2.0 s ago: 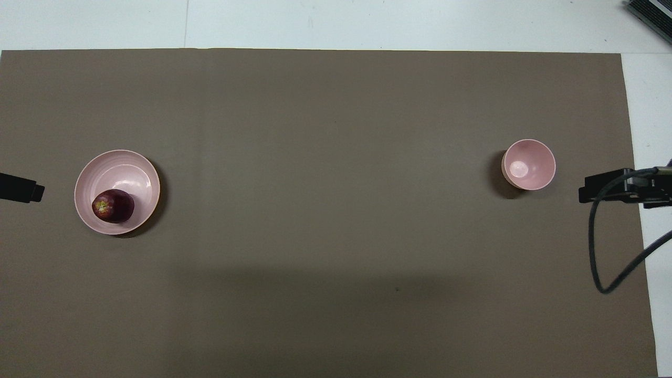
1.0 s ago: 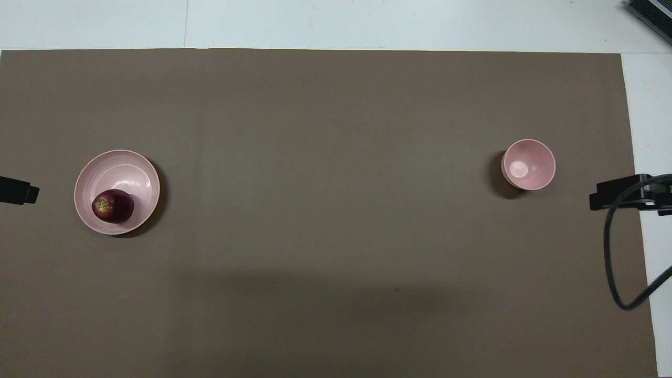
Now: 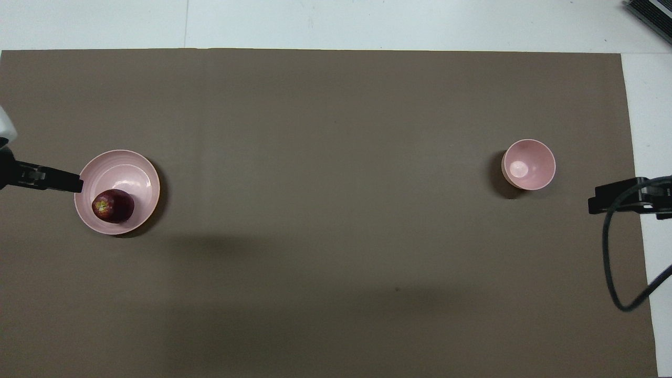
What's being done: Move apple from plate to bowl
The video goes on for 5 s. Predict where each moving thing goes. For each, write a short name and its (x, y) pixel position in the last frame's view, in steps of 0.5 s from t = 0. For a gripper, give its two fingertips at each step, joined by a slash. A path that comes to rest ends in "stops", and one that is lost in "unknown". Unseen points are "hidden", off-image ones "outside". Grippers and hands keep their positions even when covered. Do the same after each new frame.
dark red apple: (113, 206) (113, 206) (113, 206) (113, 206) (111, 206) (119, 195) (171, 184) (232, 189) (274, 194) (292, 190) (299, 187)
robot's left gripper: (76, 185)/(23, 178) (90, 188)/(44, 182) (108, 188)/(66, 184) (122, 200)/(83, 196) (120, 199)/(94, 197) (127, 189)/(100, 185) (177, 173)/(153, 174) (242, 178)/(221, 181) (284, 186)/(263, 190) (295, 173)/(273, 178) (301, 169)/(280, 174)
robot's right gripper: (657, 212)/(594, 206) (659, 212)/(596, 206) (658, 213)/(595, 207) (607, 224)/(553, 206) (528, 228)/(488, 191) (435, 222)/(411, 179) (371, 214)/(360, 168) (331, 214)/(326, 170) (316, 207)/(316, 165) (303, 209)/(306, 166) (298, 207)/(302, 163)

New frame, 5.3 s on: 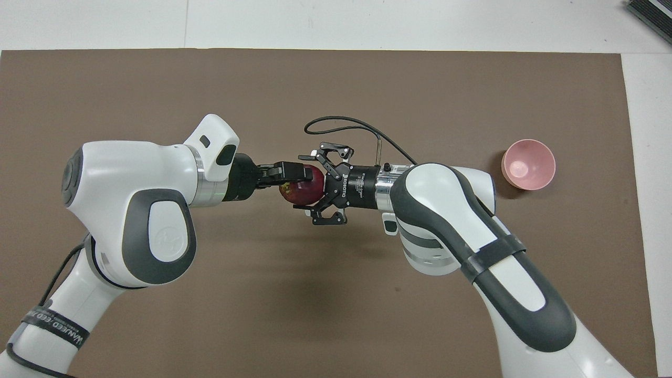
dark red apple: (302, 185) (301, 183) (317, 167) (348, 155) (395, 148) (461, 145) (533, 149) (525, 164) stops
robot's left gripper: (308, 172)/(286, 177) (306, 170)/(285, 175) (308, 171)/(276, 177) (259, 182)/(220, 180) (182, 175)/(133, 167) (102, 178)/(39, 170) (83, 175)/(19, 169) (52, 172)/outside (52, 176)/outside (51, 182)/outside (46, 192)/outside
robot's right gripper: (295, 204)/(300, 160) (292, 201)/(295, 163) (305, 185)/(309, 148) (342, 172)/(338, 136) (402, 157)/(386, 127) (477, 139)/(453, 120) (543, 145)/(514, 135) (538, 160)/(510, 152) (550, 156)/(514, 146) (585, 157)/(541, 151) (612, 180)/(559, 174)

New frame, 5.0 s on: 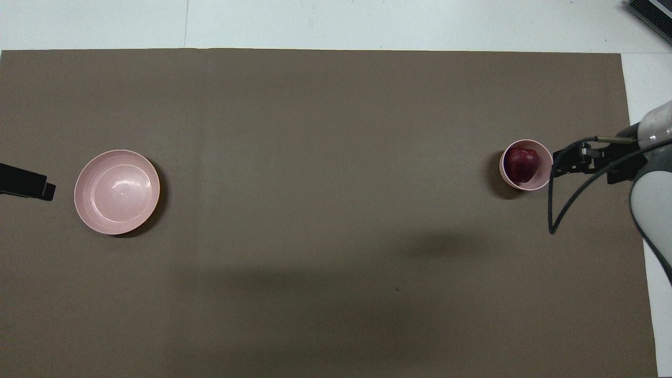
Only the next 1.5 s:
robot's right gripper: (609, 178)/(556, 172) (641, 191)/(582, 184) (634, 190)/(575, 185) (635, 186)/(575, 183)

